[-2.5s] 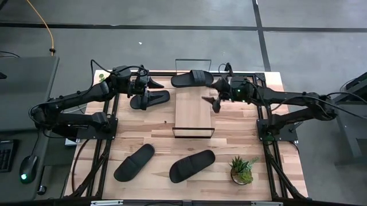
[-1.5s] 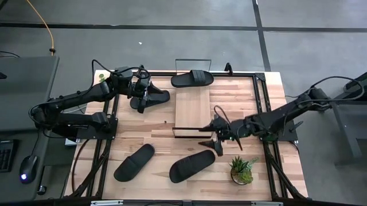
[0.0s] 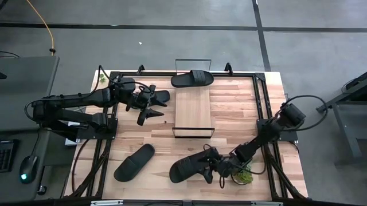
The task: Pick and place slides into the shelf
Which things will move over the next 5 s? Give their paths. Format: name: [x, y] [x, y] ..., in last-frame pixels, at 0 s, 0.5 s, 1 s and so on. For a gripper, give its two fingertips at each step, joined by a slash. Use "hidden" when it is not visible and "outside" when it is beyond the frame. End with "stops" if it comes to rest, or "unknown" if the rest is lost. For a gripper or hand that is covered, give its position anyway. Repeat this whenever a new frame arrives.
black slide sandal: [192, 166] [192, 166] [192, 166] [192, 166] [191, 166] [190, 165] [189, 161] [188, 155] [186, 148] [183, 142] [179, 142]
robot's left gripper: [167, 107]/[164, 115] [167, 106]/[165, 114] [167, 106]/[165, 114] [167, 106]/[165, 114] [167, 106]/[165, 114] [167, 106]/[165, 114] [166, 109]/[163, 117] [166, 121]/[161, 129] [171, 121]/[167, 129] [176, 121]/[172, 129] [179, 118]/[176, 126]
robot's right gripper: [194, 171]/[197, 161] [191, 173]/[194, 164] [186, 176]/[189, 167] [185, 171]/[187, 165] [185, 171]/[185, 171] [184, 176]/[184, 176] [189, 172]/[189, 172] [187, 173]/[187, 173] [185, 162]/[185, 162] [183, 156]/[183, 156] [178, 157]/[178, 157]

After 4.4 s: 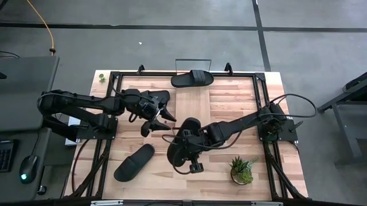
black slide sandal: [183, 142] [179, 142] [179, 142] [177, 142] [176, 142] [176, 142] [177, 143] [177, 142] [175, 137] [167, 133] [160, 130]
robot's left gripper: [176, 121]/[172, 129] [178, 119]/[175, 127] [180, 118]/[177, 125] [181, 118]/[178, 125] [181, 118]/[178, 126] [189, 121]/[186, 129] [189, 124]/[187, 128] [188, 126]/[187, 128] [185, 121]/[184, 124] [177, 121]/[176, 123] [165, 118]/[165, 120]
robot's right gripper: [183, 157]/[183, 157] [179, 157]/[179, 157] [179, 157]/[179, 157] [177, 158]/[177, 158] [176, 155]/[176, 155] [176, 155]/[176, 155] [175, 156]/[175, 156] [176, 158]/[174, 154] [177, 149]/[176, 140] [179, 136]/[180, 126] [182, 136]/[182, 126]

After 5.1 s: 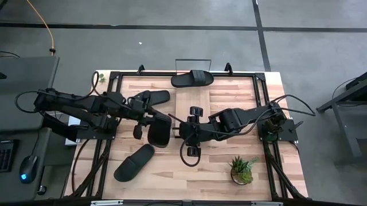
black slide sandal: [159, 129] [149, 124] [143, 120] [140, 119] [140, 118] [139, 119] [139, 119] [139, 120] [139, 120] [140, 120] [144, 121]
robot's left gripper: [165, 116]/[164, 119] [143, 104]/[142, 107] [132, 100]/[131, 103] [132, 100]/[131, 104] [132, 100]/[131, 104] [132, 100]/[131, 103] [132, 99]/[131, 103] [132, 99]/[131, 103] [132, 99]/[131, 103] [132, 99]/[131, 103] [136, 101]/[135, 104]
robot's right gripper: [181, 136]/[182, 126] [180, 134]/[181, 124] [174, 135]/[175, 126] [185, 130]/[186, 123] [197, 127]/[199, 121] [195, 133]/[196, 126] [182, 136]/[183, 129] [171, 136]/[173, 126] [163, 138]/[166, 127] stops

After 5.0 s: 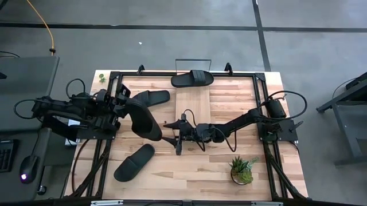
black slide sandal: [144, 121] [147, 122] [147, 124] [146, 124] [146, 125] [145, 126] [145, 126] [144, 127] [143, 129] [146, 125] [154, 114]
robot's left gripper: [136, 101]/[135, 104] [140, 102]/[139, 105] [140, 104]/[139, 108] [140, 105]/[139, 109] [140, 106]/[138, 109] [137, 108]/[135, 112] [138, 107]/[136, 111] [138, 108]/[136, 112] [135, 109]/[131, 119] [130, 102]/[127, 113] [127, 102]/[125, 113]
robot's right gripper: [161, 136]/[163, 126] [157, 140]/[159, 129] [150, 145]/[151, 134] [150, 146]/[152, 135] [150, 144]/[152, 133] [152, 146]/[154, 135] [152, 144]/[154, 136] [153, 140]/[153, 139] [153, 142]/[153, 140] [158, 134]/[158, 133] [170, 123]/[171, 122]

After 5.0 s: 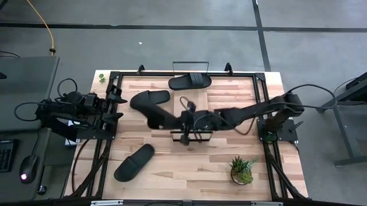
black slide sandal: [154, 114] [171, 100] [179, 90] [192, 84] [194, 86] [194, 92] [194, 96] [192, 97] stops
robot's right gripper: [170, 123]/[171, 122] [187, 108]/[187, 107] [194, 99]/[194, 98] [204, 94]/[204, 94] [206, 95]/[205, 95] [207, 100]/[207, 99] [207, 102]/[207, 102] [205, 102]/[205, 101] [205, 102]/[205, 100] [205, 99]/[206, 94] [207, 97]/[209, 90]

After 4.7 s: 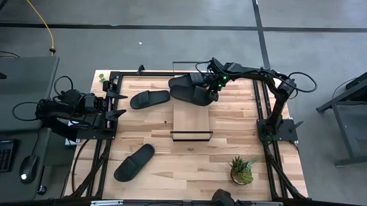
robot's right gripper: [206, 98]/[208, 92] [207, 95]/[209, 88] [202, 90]/[204, 84] [200, 98]/[201, 92] [196, 102]/[196, 94] [194, 106]/[195, 98] [194, 108]/[194, 99] [190, 117]/[189, 109] [191, 115]/[189, 107] [190, 109]/[190, 100] [191, 100]/[192, 91]

